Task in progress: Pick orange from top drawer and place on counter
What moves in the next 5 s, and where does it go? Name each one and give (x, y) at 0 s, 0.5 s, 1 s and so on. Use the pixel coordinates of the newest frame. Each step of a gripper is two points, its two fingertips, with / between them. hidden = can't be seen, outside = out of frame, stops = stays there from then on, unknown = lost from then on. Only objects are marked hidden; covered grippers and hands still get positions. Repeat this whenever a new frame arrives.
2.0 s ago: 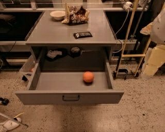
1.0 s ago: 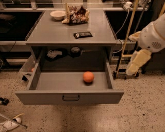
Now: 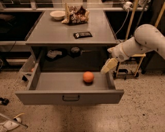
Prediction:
orange: (88, 77) (88, 77) (88, 77) (88, 77) (88, 77) (88, 77) (88, 77) (89, 76) (91, 75) (99, 64) (113, 51)
robot gripper: (102, 72)/(108, 50) (100, 74)/(105, 51) (92, 79)/(97, 56) (86, 83)/(90, 61) (86, 85)/(90, 64) (85, 85)/(89, 67) (85, 85)/(88, 69) (85, 82)/(86, 72) (87, 80)/(88, 70) (95, 69)/(96, 60) (107, 56)/(108, 47)

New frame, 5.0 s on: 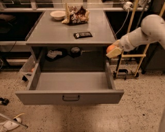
orange: (113, 51) (124, 44) (127, 43) (114, 27) (100, 14) (94, 18) (97, 23) (100, 26) stops
robot gripper: (107, 56)/(108, 47) (117, 49)/(118, 40) (120, 48)/(120, 40) (108, 34)/(109, 24) (95, 22)/(96, 11) (88, 24)/(90, 14) (92, 29)/(94, 19) (95, 31)/(97, 22) (95, 31)/(97, 23) (95, 32)/(97, 22) (94, 33)/(98, 20)

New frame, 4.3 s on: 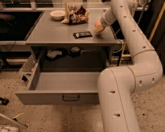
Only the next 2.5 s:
robot gripper: (95, 31)/(97, 22) (94, 33)/(98, 21) (93, 34)/(99, 19) (92, 36)/(100, 18) (91, 36)/(99, 15) (84, 27)/(93, 7)

